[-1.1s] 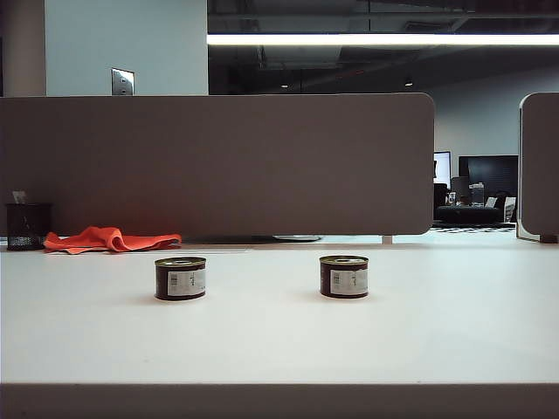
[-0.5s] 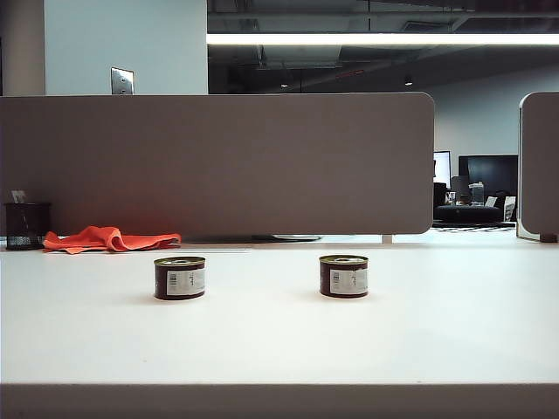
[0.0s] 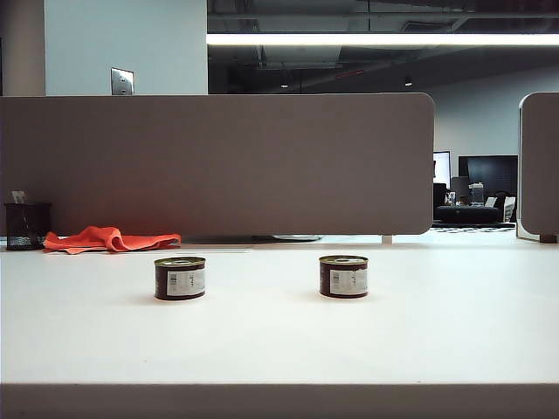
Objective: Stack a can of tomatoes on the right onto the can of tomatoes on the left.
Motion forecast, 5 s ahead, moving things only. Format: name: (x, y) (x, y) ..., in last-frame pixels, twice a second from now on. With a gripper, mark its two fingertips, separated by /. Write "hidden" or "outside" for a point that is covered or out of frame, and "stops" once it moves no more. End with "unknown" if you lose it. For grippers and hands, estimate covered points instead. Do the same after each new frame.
dark tomato can with white label: (344, 277) (344, 277) (344, 277) (344, 277) (344, 277) (342, 268) (329, 223) (251, 205) (186, 211) (181, 234) (182, 245)
right gripper: outside outside (420, 100)/(442, 107) (343, 179)/(402, 191) (317, 259)/(375, 259) (323, 264)/(370, 263) (308, 230)/(351, 219) (227, 217)/(272, 202) (162, 225)/(210, 207) (165, 229)/(206, 214) (186, 169)/(211, 171)
left gripper: outside outside (36, 44)/(12, 56) (42, 21)/(9, 38) (38, 29)/(5, 45) stops

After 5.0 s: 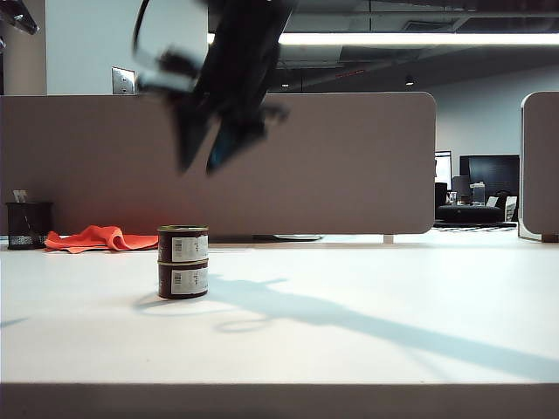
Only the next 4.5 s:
right gripper: (183, 173)/(209, 175) (266, 65)/(271, 66) outside outside outside outside outside outside outside outside

